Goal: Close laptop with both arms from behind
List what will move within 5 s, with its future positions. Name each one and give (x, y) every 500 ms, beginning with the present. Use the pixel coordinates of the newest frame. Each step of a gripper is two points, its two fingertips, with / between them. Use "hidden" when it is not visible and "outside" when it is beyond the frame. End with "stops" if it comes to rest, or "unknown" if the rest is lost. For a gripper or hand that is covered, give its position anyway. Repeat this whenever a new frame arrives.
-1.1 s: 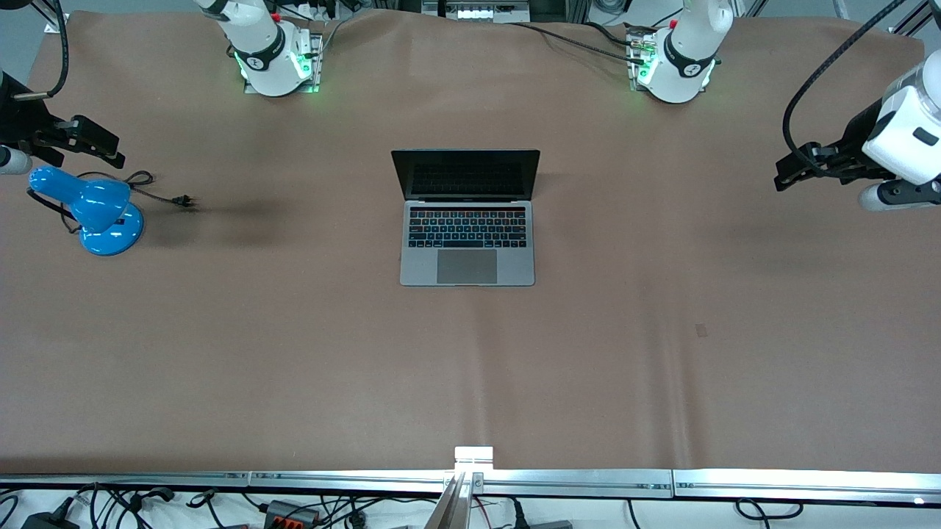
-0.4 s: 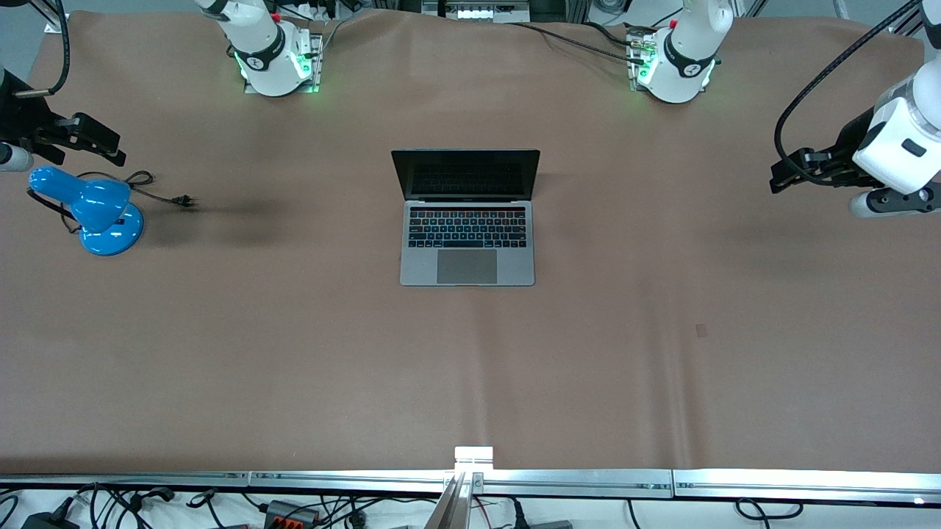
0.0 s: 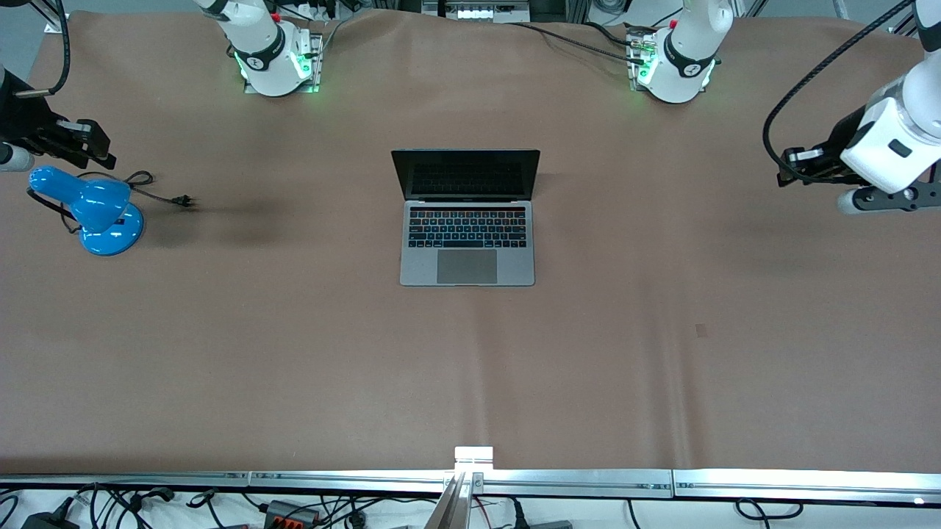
silver laptop: (466, 217) (466, 217) (466, 217) (466, 217) (466, 217) (466, 220) (466, 224) (466, 236) stops
robot's left gripper: (778, 182)/(803, 181) (773, 164)/(773, 164) (670, 144)/(670, 144) (576, 153)/(576, 153) (552, 135)/(553, 135) (532, 126)/(532, 126) (540, 150)/(540, 150) (527, 168)/(527, 168) (519, 191)/(519, 191) (519, 217)/(520, 217) (520, 234)/(520, 235)
robot's right gripper: (85, 164)/(113, 164) (116, 158)/(116, 158) (207, 153)/(208, 153) (310, 131)/(311, 131) (393, 122)/(393, 122) (408, 139)/(408, 139) (412, 163)/(413, 163) (408, 186)/(409, 186) (409, 206)/(410, 206) (408, 243)/(408, 243) (407, 252)/(407, 252)

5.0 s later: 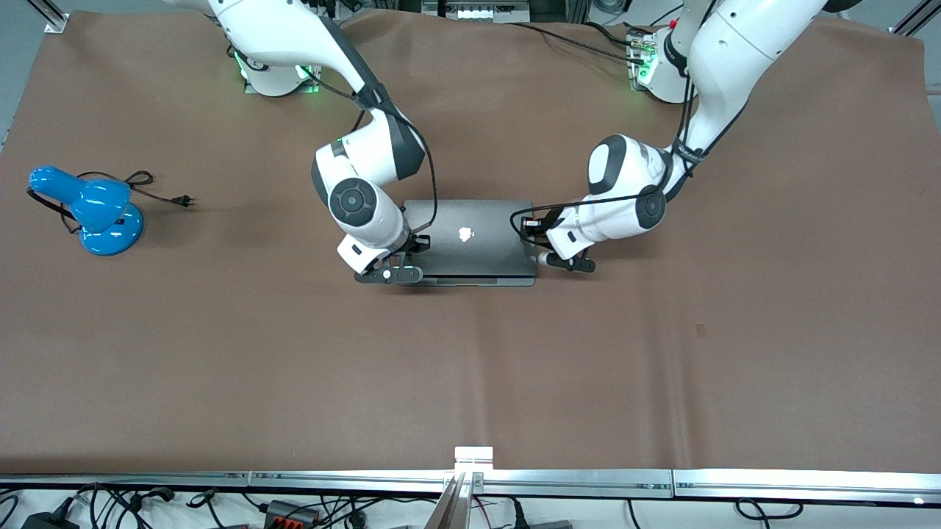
robot's left gripper: (520, 234)/(520, 234) (521, 242)/(522, 242) (522, 245)/(522, 245) (564, 237)/(564, 237) (682, 231)/(682, 231) (804, 217)/(823, 218) (773, 201)/(834, 199) (788, 200)/(847, 198) stops
robot's right gripper: (407, 252)/(407, 252) (409, 257)/(410, 257) (410, 259)/(411, 259) (409, 269)/(410, 269) (347, 245)/(347, 245) (240, 237)/(266, 238) (132, 235)/(189, 242) (60, 234)/(115, 240) (36, 234)/(95, 238) (43, 207)/(101, 211) (55, 172)/(113, 175)

